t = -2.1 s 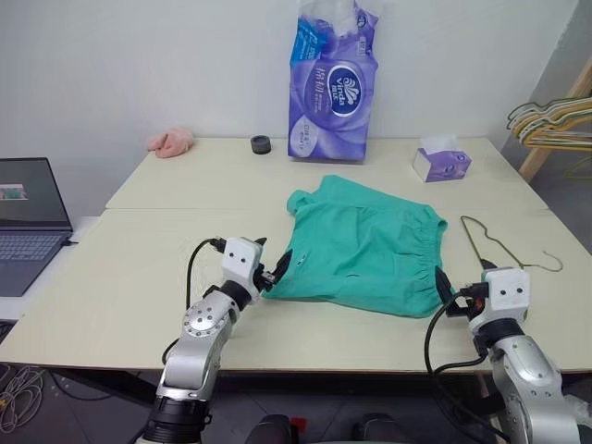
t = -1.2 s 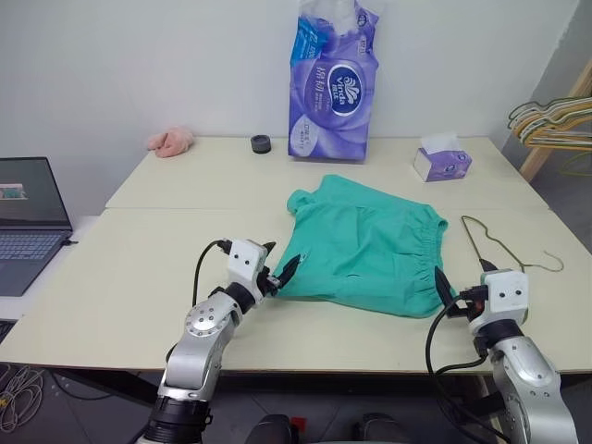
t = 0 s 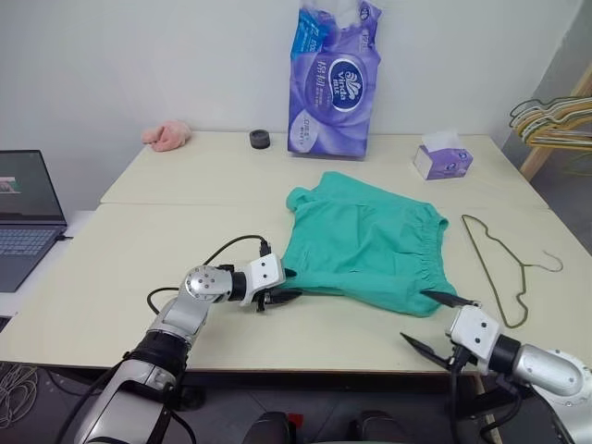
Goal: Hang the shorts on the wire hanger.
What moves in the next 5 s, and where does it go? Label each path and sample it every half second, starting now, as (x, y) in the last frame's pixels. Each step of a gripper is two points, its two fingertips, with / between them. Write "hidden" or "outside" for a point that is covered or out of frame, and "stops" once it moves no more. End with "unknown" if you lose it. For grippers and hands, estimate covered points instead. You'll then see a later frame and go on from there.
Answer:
green shorts: (365, 247) (363, 245) (359, 245) (352, 265) (353, 162) (348, 115) (325, 238) (321, 276) (333, 290) (334, 302) (327, 311)
green wire hanger: (506, 266) (501, 262) (497, 261) (500, 261) (497, 247) (492, 243) (481, 239) (493, 247) stops
left gripper: (297, 274)/(302, 293) (302, 287)/(303, 290) (302, 292)/(302, 295) (285, 342)/(287, 346) (291, 120)/(292, 125) outside (251, 328)/(252, 331) (240, 376)/(241, 380) (249, 383)/(251, 387) (276, 360)/(261, 407) (302, 290)/(302, 337)
right gripper: (401, 333)/(420, 291) (421, 313)/(426, 279) (419, 293)/(417, 290) (431, 300)/(429, 296) (400, 117)/(400, 112) outside (390, 259)/(388, 256) (396, 313)/(394, 309) (415, 342)/(413, 339) (421, 356)/(413, 329) (431, 291)/(443, 256)

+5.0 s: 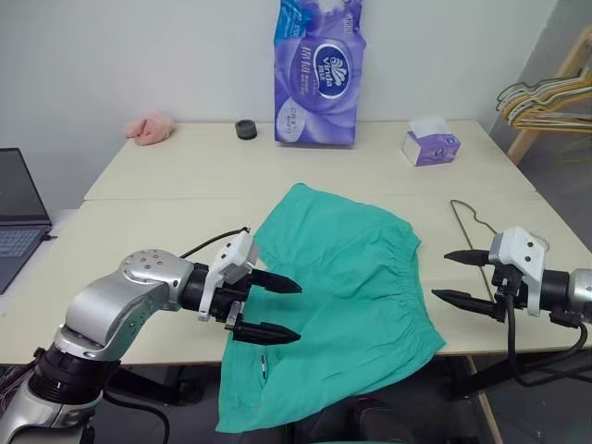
green wire hanger: (494, 249) (492, 249) (488, 247) (483, 244) (463, 212) (398, 220) (333, 228) (331, 228) (331, 229) (336, 237) (349, 252)
left gripper: (302, 290)/(302, 337) (327, 259)/(337, 305) (336, 261)/(343, 305) (331, 249)/(341, 292) (297, 187)/(320, 214) (296, 217)/(311, 245) (294, 247)/(302, 276) (295, 260)/(298, 278) (295, 267)/(297, 273) (295, 269)/(297, 274) (299, 274)/(300, 280)
right gripper: (431, 291)/(443, 256) (476, 270)/(509, 260) (493, 281)/(511, 276) (498, 284)/(501, 281) (494, 251)/(497, 247) (446, 238)/(447, 234) (398, 226)/(397, 220) (395, 226)/(394, 220) (391, 240)/(392, 223) (395, 262)/(403, 229) (403, 273)/(416, 242)

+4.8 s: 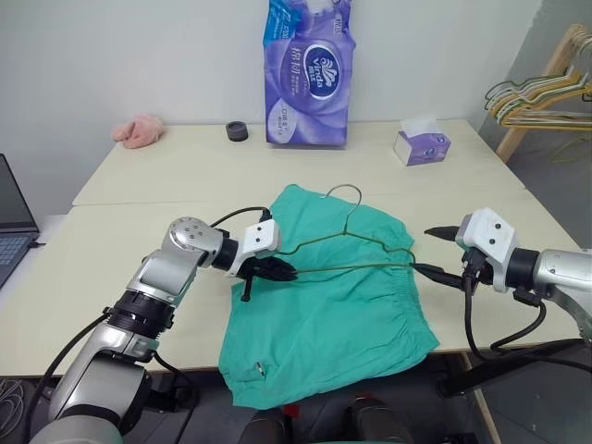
green wire hanger: (344, 246) (356, 260) (359, 261) (360, 264) (377, 249) (417, 257) (448, 277) (473, 295) (458, 286) (433, 271) (420, 243)
left gripper: (297, 272)/(298, 277) (302, 277)/(304, 283) (307, 277)/(308, 284) (310, 274)/(308, 290) (292, 219)/(300, 244) (281, 206)/(292, 232) (297, 221)/(305, 250) (308, 232)/(314, 263) (306, 224)/(314, 255) (303, 216)/(311, 246) (300, 206)/(310, 237)
right gripper: (410, 265)/(424, 232) (393, 287)/(403, 257) (400, 290)/(403, 270) (401, 291)/(401, 287) (418, 292)/(419, 288) (444, 317)/(445, 313) (454, 350)/(456, 346) (463, 376)/(465, 371) (460, 364)/(462, 359) (439, 341)/(440, 337) (425, 304)/(426, 301)

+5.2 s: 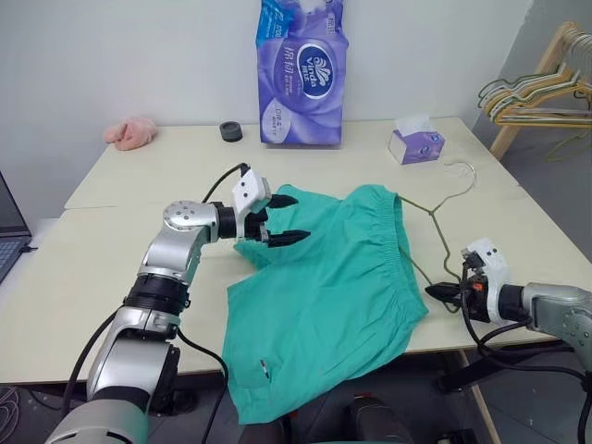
green shorts: (324, 298) (316, 299) (311, 305) (307, 311) (307, 311) (307, 311) (306, 310) (306, 310) (308, 310) (305, 310) (310, 310)
green wire hanger: (418, 231) (375, 235) (358, 250) (348, 265) (355, 266) (354, 260) (343, 250) (339, 254) stops
left gripper: (299, 202)/(311, 233) (301, 176)/(310, 211) (306, 205)/(305, 243) (308, 230)/(300, 268) (300, 233)/(289, 271) (307, 241)/(296, 280) (309, 242)/(306, 273) (306, 259)/(306, 263) stops
right gripper: (425, 290)/(426, 288) (408, 283)/(409, 279) (404, 287)/(405, 283) (400, 293)/(402, 289) (408, 292)/(409, 288) (406, 287)/(408, 283) (399, 275)/(401, 271) (400, 281)/(404, 274) (441, 309)/(454, 276) (408, 340)/(432, 314) (381, 319)/(405, 303)

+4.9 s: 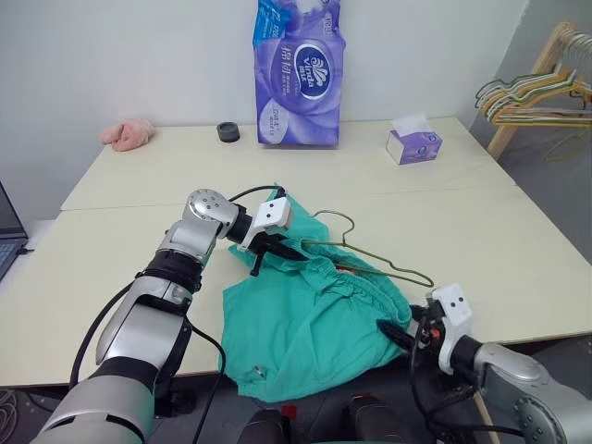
green shorts: (308, 311) (322, 305) (334, 303) (336, 303) (336, 303) (337, 303) (338, 303) (336, 304) (338, 303) (359, 302) (389, 305)
green wire hanger: (342, 255) (334, 253) (334, 260) (340, 258) (345, 256) (348, 260) (350, 263) (343, 259) (350, 252) (369, 253) (395, 253)
left gripper: (308, 257)/(308, 260) (299, 255)/(299, 259) (291, 259)/(291, 262) (302, 259)/(302, 262) (305, 263)/(305, 266) (305, 264)/(305, 267) (306, 265)/(306, 267) (303, 257)/(303, 260) (290, 224)/(293, 243) (281, 229)/(284, 248) (289, 233)/(291, 251)
right gripper: (376, 321)/(403, 303) (411, 303)/(413, 300) (421, 293)/(422, 290) (408, 283)/(410, 280) (393, 280)/(396, 274) (391, 287)/(399, 273) (387, 299)/(400, 268) (383, 293)/(386, 288) (394, 286)/(396, 282) (416, 286)/(418, 282) (446, 290)/(447, 286)

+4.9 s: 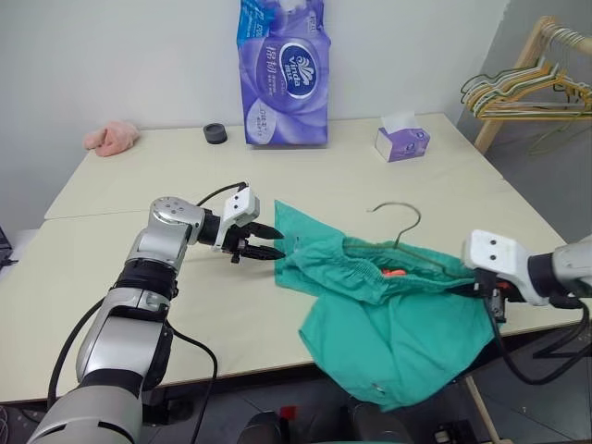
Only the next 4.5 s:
green shorts: (388, 309) (393, 291) (432, 292) (472, 293) (526, 278) (567, 273) (572, 270) (572, 265) (575, 268) (573, 263)
green wire hanger: (391, 257) (410, 236) (485, 244) (560, 252) hidden hidden hidden hidden hidden hidden
left gripper: (284, 237)/(286, 255) (310, 216)/(314, 236) (374, 211)/(379, 235) (438, 205)/(444, 234) (491, 188)/(496, 222) (534, 170)/(540, 207) (549, 161)/(554, 199) (555, 151)/(562, 190) (563, 147)/(569, 187) (566, 147)/(572, 187)
right gripper: (445, 290)/(447, 287) (449, 286)/(450, 282) (494, 305)/(495, 301) (540, 325)/(541, 320) outside outside outside outside outside outside

